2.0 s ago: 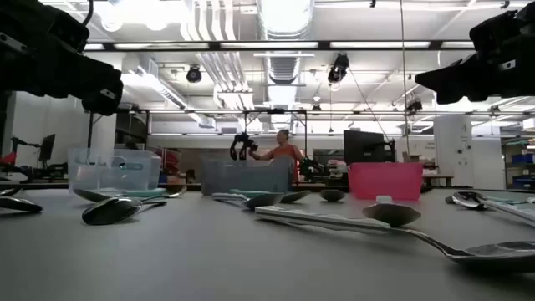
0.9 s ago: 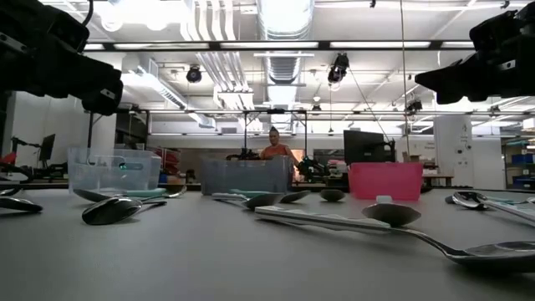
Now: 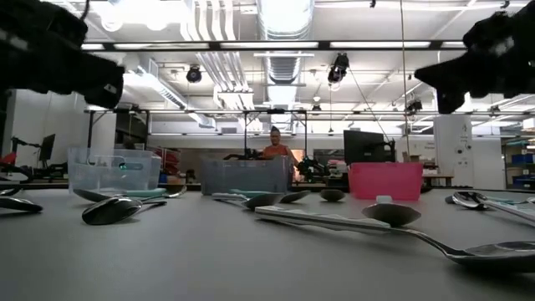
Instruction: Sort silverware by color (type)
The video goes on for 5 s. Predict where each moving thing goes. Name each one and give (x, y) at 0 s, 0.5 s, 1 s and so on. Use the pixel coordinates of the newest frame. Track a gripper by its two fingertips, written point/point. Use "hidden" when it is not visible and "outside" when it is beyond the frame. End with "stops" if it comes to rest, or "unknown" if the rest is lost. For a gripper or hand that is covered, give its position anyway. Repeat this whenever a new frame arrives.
robot's left gripper: (124, 66)/(119, 64) outside outside outside (171, 6)/(171, 4) (183, 15)/(183, 14) (180, 23)/(181, 21) stops
robot's right gripper: (411, 90)/(410, 91) (396, 83)/(396, 84) (391, 103)/(391, 103) (372, 84)/(372, 84) (336, 92)/(335, 92) (310, 106)/(310, 106) (372, 126)/(372, 127) (387, 126)/(386, 126) (393, 172)/(358, 173) (407, 191)/(364, 190) (412, 223)/(368, 219)

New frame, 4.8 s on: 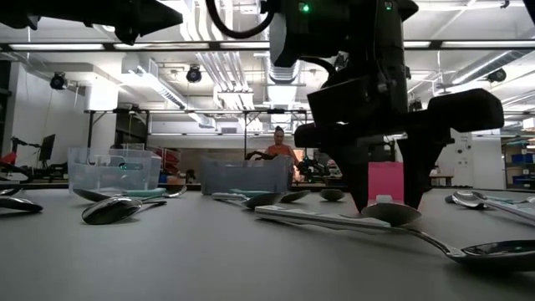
teal-handled spoon: (389, 211) (372, 208) (357, 185) (344, 133) (346, 103) (362, 108) (369, 105) (377, 111) (386, 125) (386, 139) (385, 153)
robot's left gripper: (181, 20)/(182, 18) (181, 20)/(182, 18) (181, 20)/(182, 18) (181, 8)/(182, 7) (182, 7)/(182, 6) (182, 12)/(182, 11) (182, 16)/(182, 15) stops
robot's right gripper: (413, 219)/(370, 216) (403, 224)/(370, 221) (391, 218)/(385, 218) (337, 125)/(336, 126) (332, 106)/(334, 107) (360, 116)/(362, 117) (364, 109)/(366, 110) (373, 114)/(375, 115) (380, 132)/(383, 133) (378, 139)/(381, 139) (381, 157)/(385, 157)

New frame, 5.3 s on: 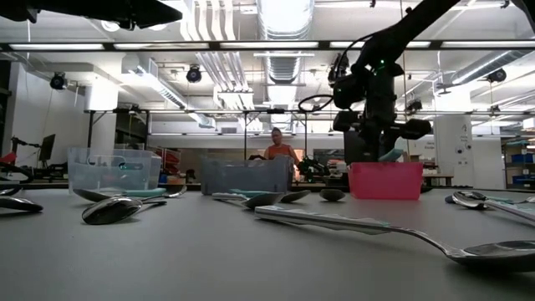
robot's left gripper: (181, 17)/(181, 16) (181, 16)/(181, 15) (180, 15)/(180, 15) (180, 15)/(180, 14) (180, 13)/(180, 12) (171, 62)/(171, 60) (172, 67)/(172, 64) (125, 92)/(126, 86) outside outside outside
robot's right gripper: (378, 166)/(381, 166) (377, 166)/(381, 167) (377, 167)/(382, 167) (376, 167)/(383, 167) (351, 143)/(357, 144) (305, 74)/(309, 77) (281, 40)/(282, 44) (280, 36)/(279, 39) (280, 34)/(280, 37) (285, 38)/(283, 41) (294, 51)/(292, 55)

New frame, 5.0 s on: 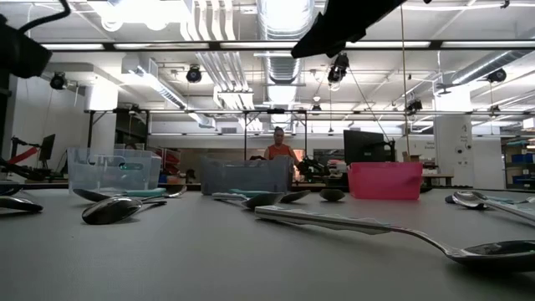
silver metal spoon: (8, 191) (8, 191) (8, 191) (8, 191) (7, 173) (52, 119) (94, 120) (110, 136) (118, 144) (119, 149) (121, 152)
robot's left gripper: outside outside outside outside outside (48, 113)/(48, 113) (118, 120)/(118, 120) (115, 139)/(115, 139) (121, 145)/(121, 145) (129, 147)/(129, 147) (128, 151)/(128, 151)
robot's right gripper: (294, 51)/(292, 55) (294, 51)/(292, 55) (295, 53)/(293, 56) (295, 53)/(293, 57) (296, 56)/(294, 59) (296, 56)/(294, 59) (296, 57)/(294, 60) (299, 62)/(297, 65) (300, 75)/(298, 77) stops

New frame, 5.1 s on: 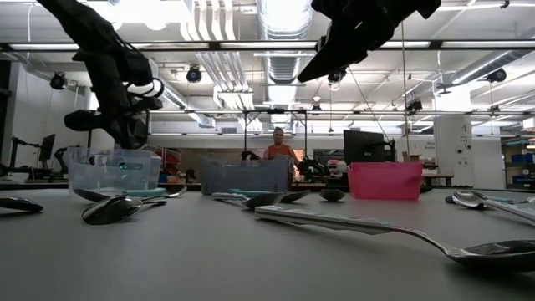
silver metal spoon: (121, 153) (120, 159) (118, 163) (117, 168) (116, 172) (115, 175) (115, 178) (115, 184) stops
robot's left gripper: (128, 152)/(128, 152) (125, 159)/(125, 159) (123, 165)/(123, 165) (120, 172)/(120, 172) (119, 172)/(119, 172) (119, 172)/(119, 172) (118, 172)/(118, 172) (118, 172)/(119, 172) (120, 159)/(122, 159) (148, 91)/(149, 89) (147, 35)/(145, 32)
robot's right gripper: (300, 78)/(298, 80) (301, 80)/(299, 82) (301, 81)/(299, 82) (301, 81)/(299, 82) (301, 81)/(299, 82) (301, 81)/(299, 82) (301, 81)/(299, 82) (301, 80)/(299, 82) (299, 78)/(298, 81) (290, 68)/(291, 73) (288, 62)/(290, 69)

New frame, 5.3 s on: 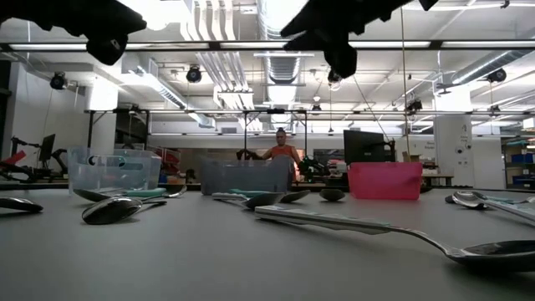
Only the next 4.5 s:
robot's right gripper: (280, 34)/(282, 44) (270, 9)/(274, 21) (266, 34)/(271, 46) (246, 30)/(251, 41) (300, 94)/(307, 99) (345, 99)/(352, 103) (461, 122)/(464, 124) (504, 150)/(507, 150) (513, 176)/outside (510, 204)/outside

